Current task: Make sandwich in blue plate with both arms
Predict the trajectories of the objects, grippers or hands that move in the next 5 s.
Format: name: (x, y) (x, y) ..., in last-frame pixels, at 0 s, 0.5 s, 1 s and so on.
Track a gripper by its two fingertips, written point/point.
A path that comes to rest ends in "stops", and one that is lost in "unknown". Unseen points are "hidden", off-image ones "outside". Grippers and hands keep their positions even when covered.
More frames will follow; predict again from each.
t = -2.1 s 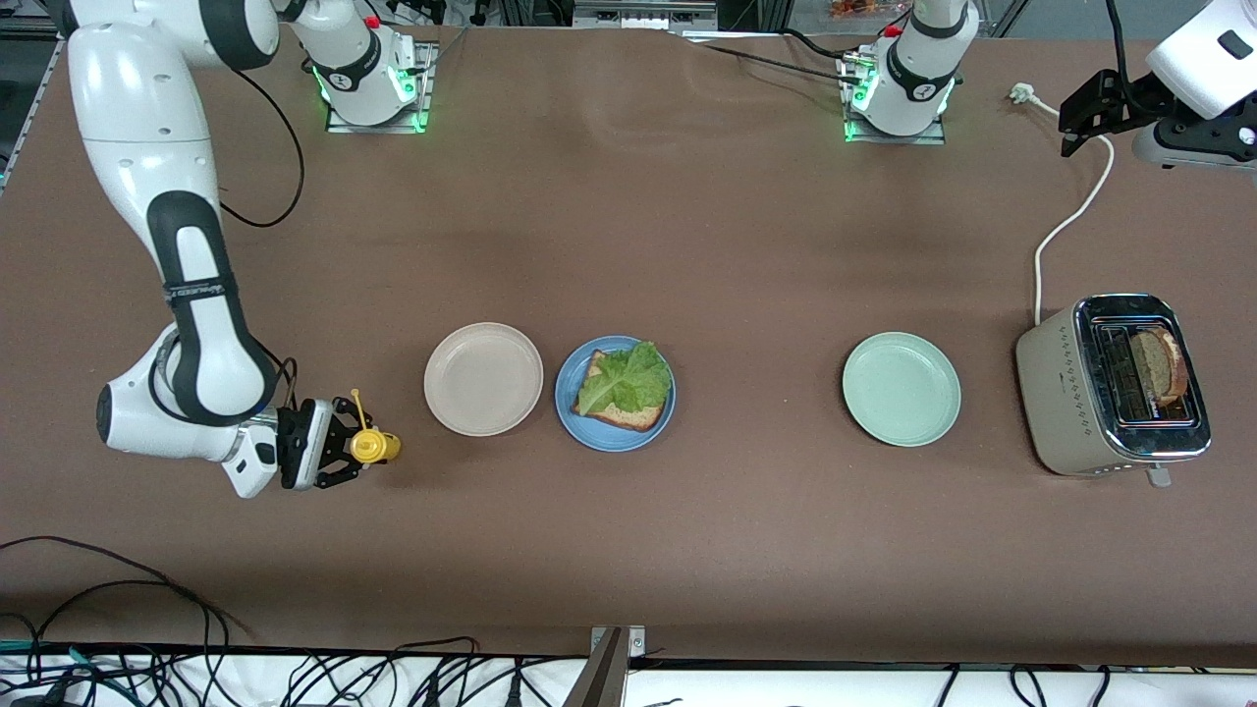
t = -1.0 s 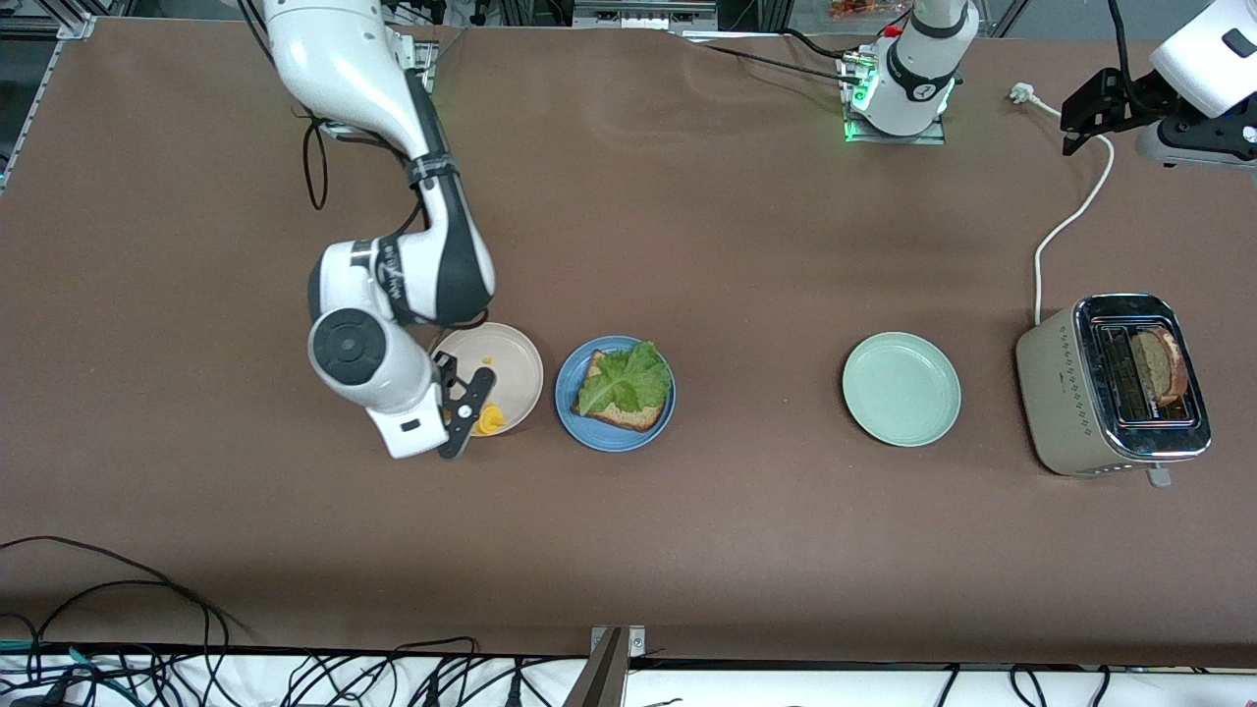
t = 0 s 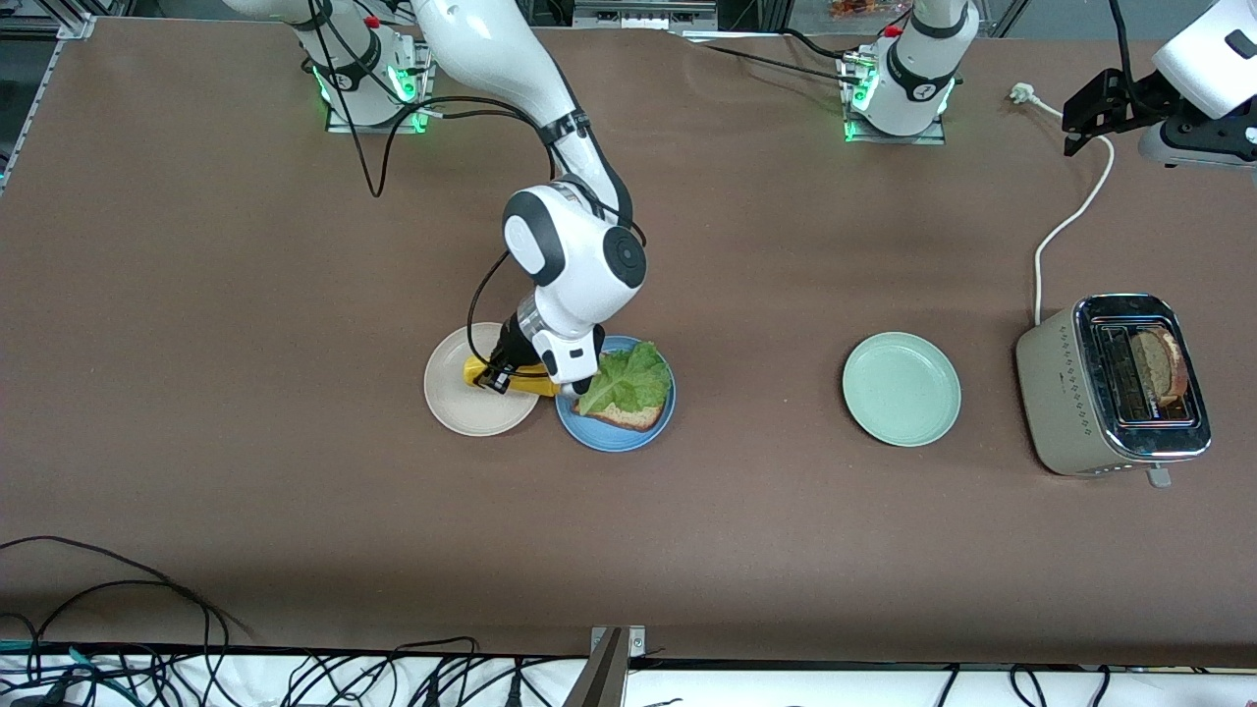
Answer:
yellow mustard bottle: (511, 379) (529, 375) (531, 374) (505, 387) (472, 410) (427, 424) (351, 412) (349, 401) (360, 402) stops
robot's right gripper: (478, 384)/(484, 371) (489, 382)/(493, 371) (490, 381)/(493, 370) (470, 397)/(476, 386) (446, 407)/(456, 394) (408, 429)/(415, 413) (366, 418)/(368, 401) (377, 409)/(377, 394) (385, 412)/(385, 397) (387, 419)/(388, 399) (335, 441)/(339, 390)

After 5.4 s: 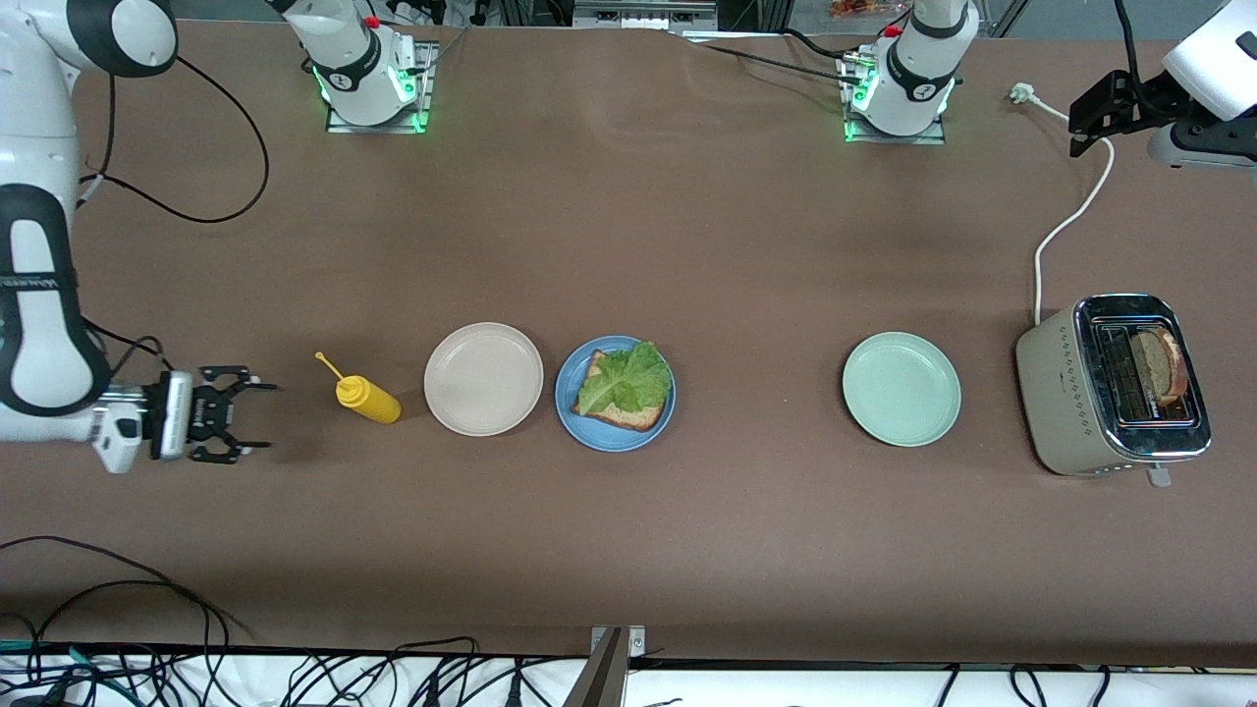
toasted bread slice: (1157, 365) (1157, 365) (1157, 365) (1157, 365) (1157, 365) (1157, 365) (1157, 365) (1157, 365) (1165, 364) (1177, 362) (1189, 360)
robot's left gripper: (1077, 148)/(1170, 157) (1077, 148)/(1170, 157) (1077, 148)/(1170, 157) (1078, 148)/(1171, 158) (1089, 150)/(1182, 158) (1142, 185)/(1235, 189) (1207, 318)/outside (1175, 357)/(1245, 366) (1148, 359)/(1190, 366) (1171, 360)/(1181, 362) (1207, 347)/(1215, 348)
robot's right gripper: (266, 440)/(273, 387) (156, 418)/(181, 367) (120, 366)/(173, 338) (131, 296)/(197, 281) (130, 271)/(199, 262) (118, 275)/(190, 266) (132, 282)/(203, 272) (130, 286)/(201, 277) (126, 291)/(197, 284) stops

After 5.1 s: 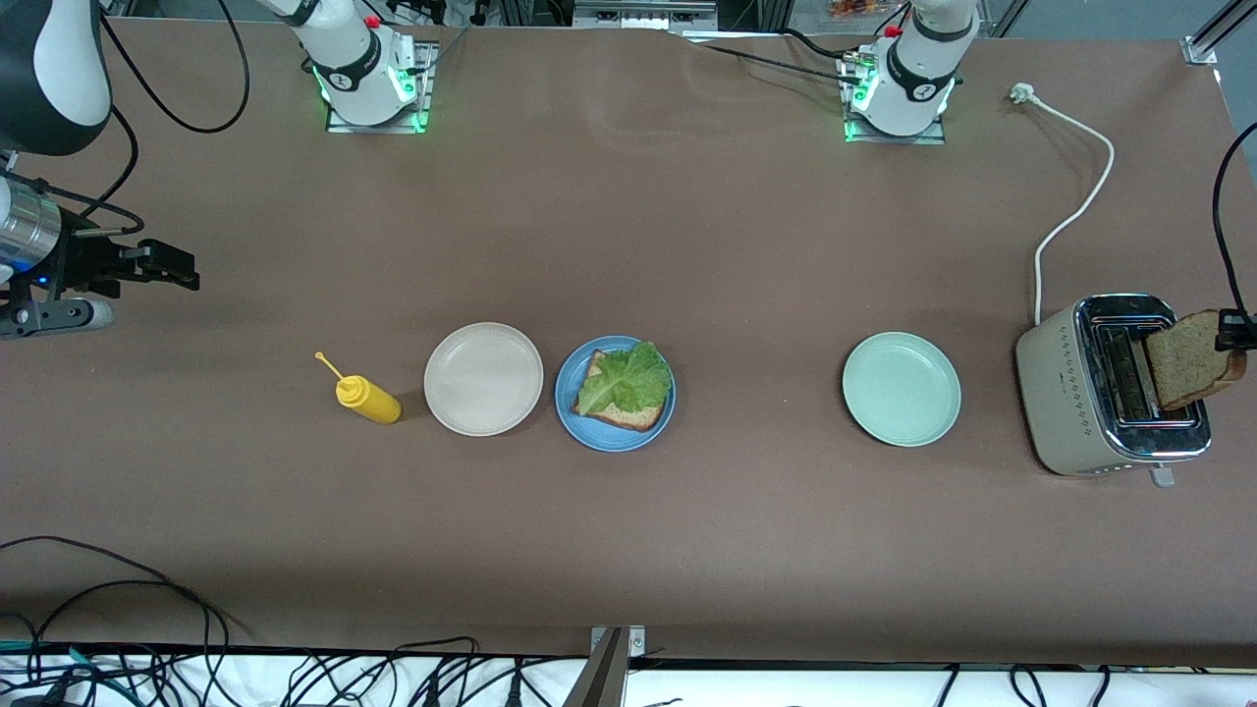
toasted bread slice: (1192, 359) (1168, 345) (1104, 332) (925, 310) (748, 285) (643, 315) (612, 351) (596, 353) (600, 365) (604, 377) (605, 381)
robot's left gripper: (1222, 343)/(1229, 344) (1231, 322)/(1241, 324) (1135, 300)/(1144, 303) (934, 271)/(941, 274) (767, 266)/(772, 270) (650, 298)/(654, 302) (631, 341)/(635, 344) (618, 348)/(622, 351) (631, 365)/(646, 378) (634, 362)/(670, 396) (744, 359)/(786, 402)

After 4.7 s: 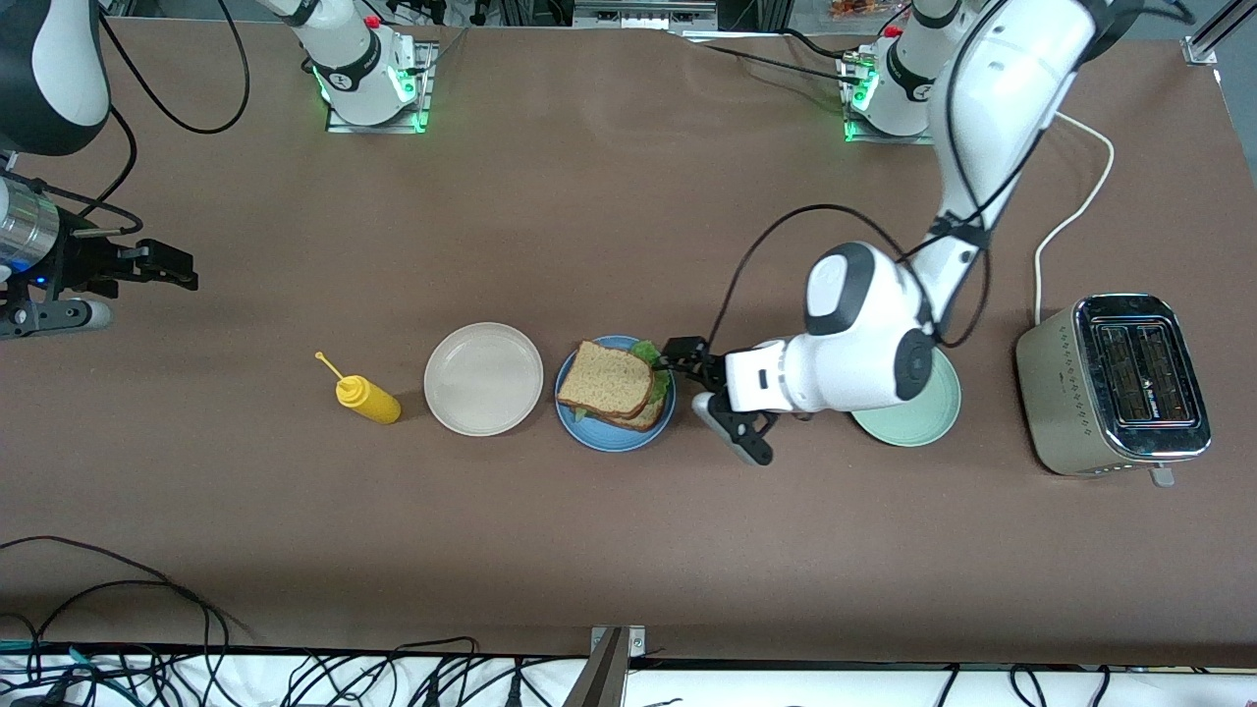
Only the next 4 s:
robot's left gripper: (658, 363)/(695, 402) (791, 357)/(837, 401) (936, 334)/(997, 375) (1011, 290)/(1094, 325) (1033, 254)/(1122, 272) (1013, 238)/(1097, 256) (1015, 225)/(1098, 239) (1021, 215)/(1103, 226) (1021, 215)/(1104, 225)
robot's right gripper: (117, 290)/(190, 283) (119, 287)/(192, 280) (120, 287)/(193, 279) (123, 288)/(195, 279) (127, 289)/(199, 279) (122, 286)/(196, 276) (102, 261)/(180, 253) (83, 231)/(162, 222) (103, 226)/(179, 217)

